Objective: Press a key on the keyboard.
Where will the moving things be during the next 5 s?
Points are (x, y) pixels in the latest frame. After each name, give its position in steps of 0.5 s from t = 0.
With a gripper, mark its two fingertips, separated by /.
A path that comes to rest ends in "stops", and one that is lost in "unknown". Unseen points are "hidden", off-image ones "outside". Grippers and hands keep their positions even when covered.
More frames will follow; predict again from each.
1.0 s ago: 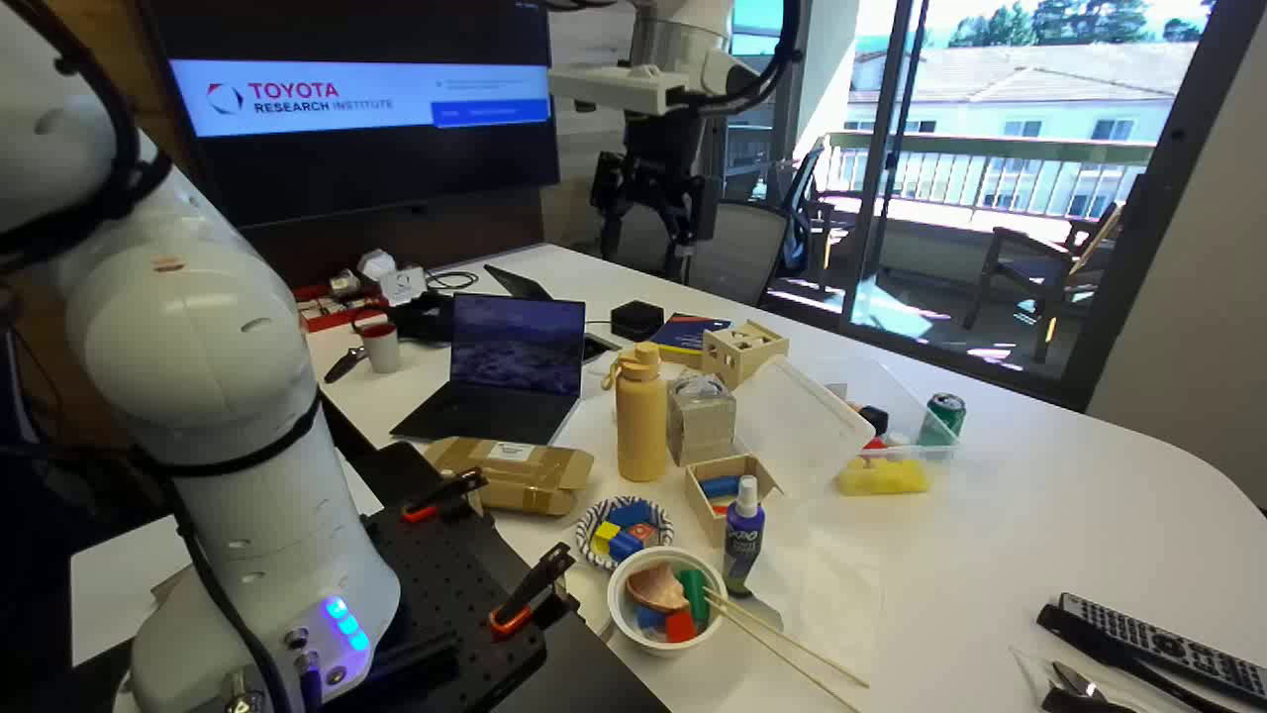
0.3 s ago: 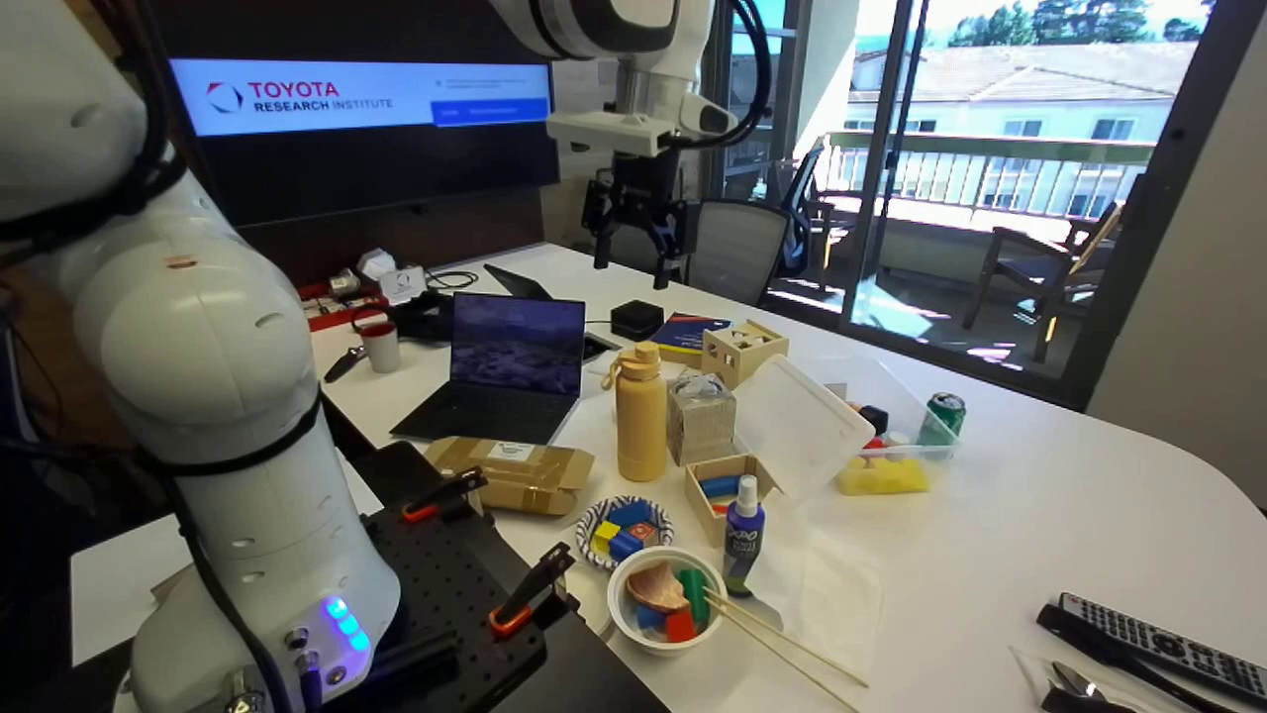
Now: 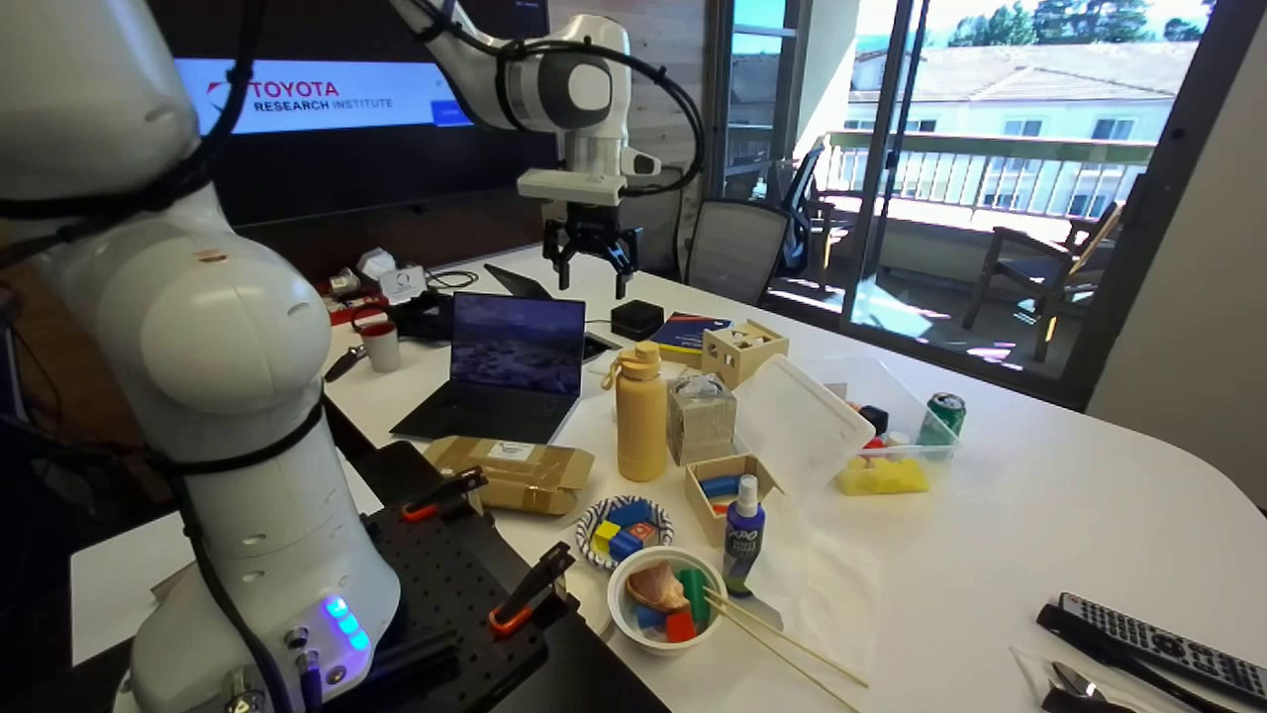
gripper: (620, 297)/(568, 289) (558, 323)/(513, 319) (544, 365)/(524, 364) (542, 380)/(542, 380) (549, 387)/(548, 387) (552, 393)/(552, 393) stops

